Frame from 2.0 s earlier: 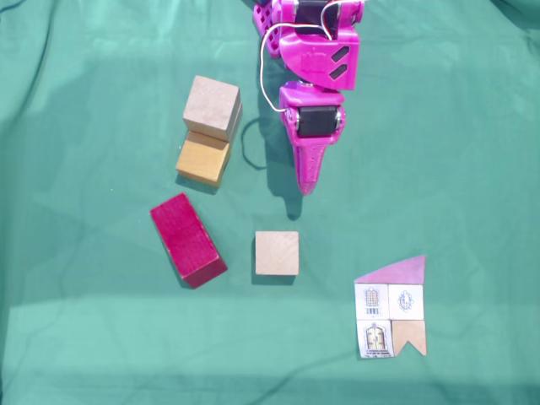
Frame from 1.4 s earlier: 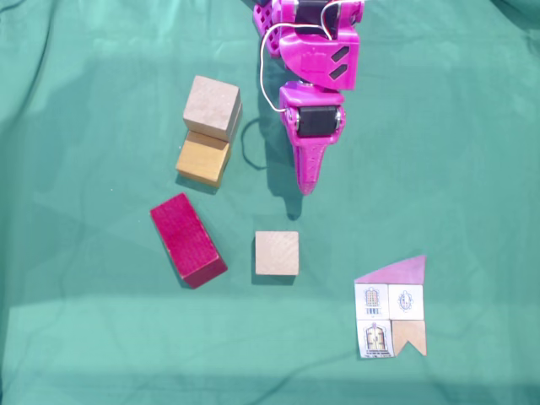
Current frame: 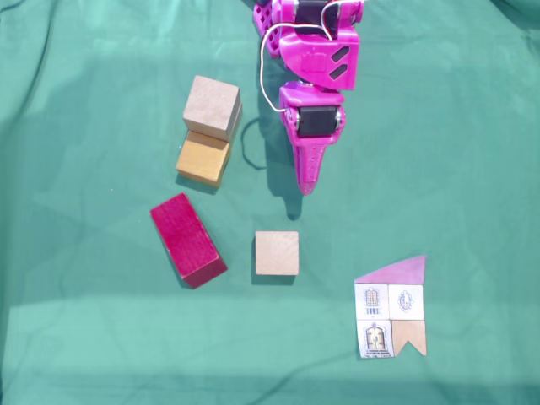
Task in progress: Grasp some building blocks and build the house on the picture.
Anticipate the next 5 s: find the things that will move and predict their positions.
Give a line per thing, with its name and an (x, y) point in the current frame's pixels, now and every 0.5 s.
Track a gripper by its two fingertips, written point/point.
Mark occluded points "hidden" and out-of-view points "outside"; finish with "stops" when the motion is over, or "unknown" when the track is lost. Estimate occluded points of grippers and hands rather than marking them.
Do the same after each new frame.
magenta gripper: (306, 193)/(305, 189) (306, 193)/(305, 189) (306, 193)/(305, 189) (307, 197)/(307, 192) (301, 229)/(301, 223) (266, 274)/(267, 266) (249, 301)/(251, 289) (254, 292)/(258, 268) (257, 277)/(263, 240) (262, 284)/(268, 235) (278, 288)/(282, 231)

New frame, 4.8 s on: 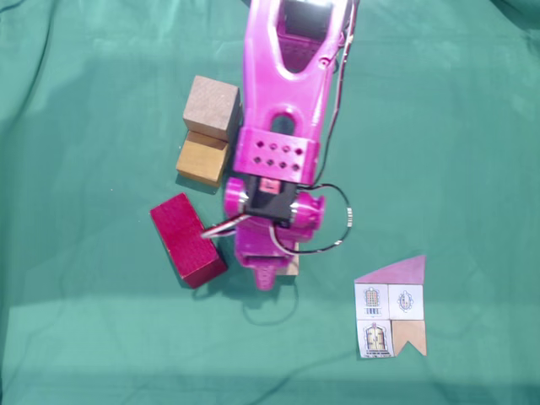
light wooden cube: (277, 253) (277, 253) (277, 253) hidden hidden hidden hidden (277, 252) hidden hidden (197, 184)
magenta gripper: (265, 289)/(271, 231) (297, 288)/(299, 230) (294, 286)/(295, 230) (289, 286)/(292, 230) (285, 285)/(288, 230) (283, 283)/(286, 230) (282, 281)/(286, 230) (277, 267)/(282, 215) (257, 235)/(264, 184) (205, 219)/(217, 170) (192, 208)/(204, 160)

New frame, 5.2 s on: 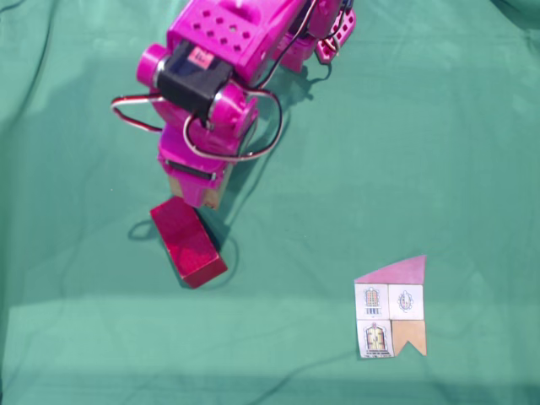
light wooden cube: (197, 181) (205, 168) (204, 161) (200, 155) (197, 149) (186, 156) (190, 159) stops
magenta gripper: (193, 205)/(204, 157) (200, 192)/(211, 144) (199, 184)/(210, 137) (196, 177)/(207, 131) (192, 170)/(204, 126) (178, 181)/(193, 133) (182, 184)/(197, 138) stops

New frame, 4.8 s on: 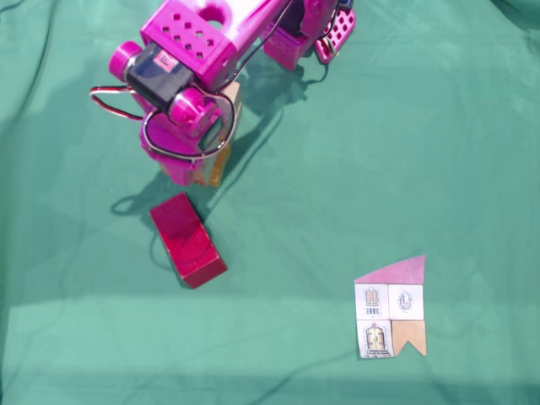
magenta gripper: (182, 184)/(197, 138) (182, 184)/(197, 138) (182, 184)/(197, 138) (178, 186)/(193, 137) (175, 190)/(191, 136) (167, 200)/(184, 137) (145, 222)/(165, 152) (130, 244)/(147, 184) (148, 239)/(156, 207) (163, 218)/(168, 198) (174, 200)/(177, 189)

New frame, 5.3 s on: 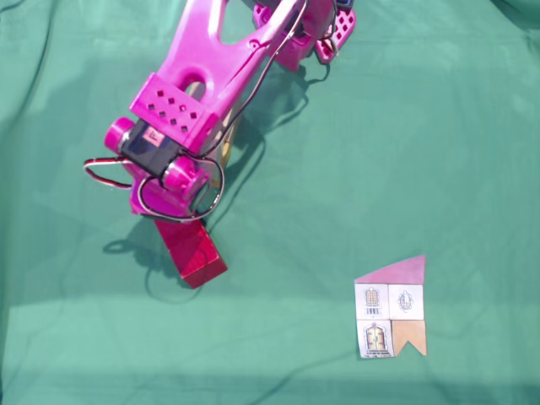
magenta gripper: (179, 191)/(181, 182) (180, 190)/(181, 181) (170, 204)/(170, 195) (160, 219)/(158, 208) (175, 240)/(161, 211) (197, 252)/(170, 212) (201, 246)/(169, 211) (189, 238)/(159, 208) (185, 235)/(154, 206) stops

